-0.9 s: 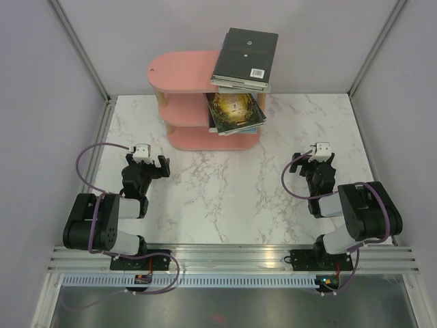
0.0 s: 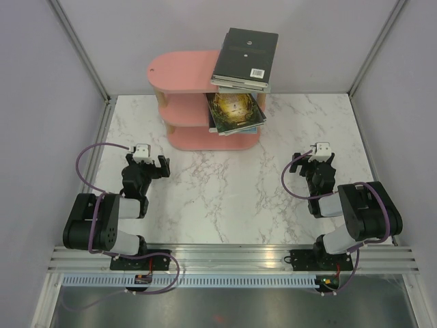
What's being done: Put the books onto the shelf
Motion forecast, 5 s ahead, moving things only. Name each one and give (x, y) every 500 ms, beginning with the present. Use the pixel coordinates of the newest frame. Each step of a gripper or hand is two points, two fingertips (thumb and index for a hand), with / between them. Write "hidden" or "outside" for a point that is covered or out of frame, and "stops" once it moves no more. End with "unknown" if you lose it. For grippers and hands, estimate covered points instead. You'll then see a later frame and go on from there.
green and gold book: (236, 111) (236, 111) (234, 118) (227, 155) (220, 192) (268, 228) (276, 224) (276, 224) (276, 224) (278, 224) (281, 225)
dark blue book: (234, 113) (234, 113) (233, 120) (225, 157) (218, 193) (245, 213) (247, 214) (247, 214) (247, 214) (250, 214) (255, 217)
teal ocean book: (231, 112) (231, 112) (230, 119) (220, 154) (210, 190) (218, 200) (218, 202) (218, 202) (218, 202) (222, 201) (225, 200)
thin light blue book: (234, 114) (234, 114) (232, 120) (221, 154) (211, 188) (211, 202) hidden (211, 202) (211, 202) (212, 202) (216, 202)
black book: (246, 55) (246, 55) (246, 55) (246, 55) (246, 55) (246, 55) (244, 55) (236, 72) (221, 157) (198, 196) (187, 207)
purple book: (244, 59) (244, 59) (244, 59) (244, 59) (244, 59) (244, 59) (243, 60) (242, 78) (226, 162) (206, 199) (204, 206)
yellow book: (245, 62) (245, 62) (245, 62) (245, 62) (245, 62) (245, 62) (247, 63) (249, 80) (233, 163) (213, 196) (216, 202)
pale grey-green book: (246, 66) (246, 66) (246, 66) (246, 66) (246, 66) (246, 66) (247, 67) (252, 85) (238, 165) (220, 195) (227, 204)
human hand: outside outside (218, 286)/(213, 281) (215, 253)/(207, 252) (211, 220)/(200, 222) (234, 181)/(211, 176) (271, 75)/(253, 60) (246, 119)/(232, 89) (235, 198)/(216, 174) (219, 219)/(193, 213) (206, 218)/(188, 221)

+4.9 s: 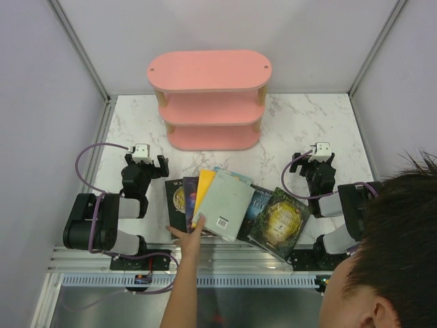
black book: (187, 207) (187, 206) (172, 204) (166, 206) stops
purple book: (204, 206) (207, 203) (188, 197) (182, 200) stops
yellow book: (215, 202) (226, 200) (218, 189) stops
pale grey-green book: (224, 204) (247, 200) (240, 193) (244, 193) stops
human hand: (203, 216)/(183, 223) (231, 232)/(226, 209) (222, 235)/(206, 211) (239, 315)/(226, 295) outside outside outside outside outside outside outside
robot's right gripper: (293, 155)/(316, 155) (293, 155)/(316, 155) (293, 155)/(316, 155) (293, 155)/(316, 155) (293, 155)/(316, 155) (293, 155)/(316, 155) (294, 154)/(317, 155) (294, 153)/(317, 153) (287, 153)/(305, 156) (279, 187)/(294, 197) (279, 199)/(296, 210)

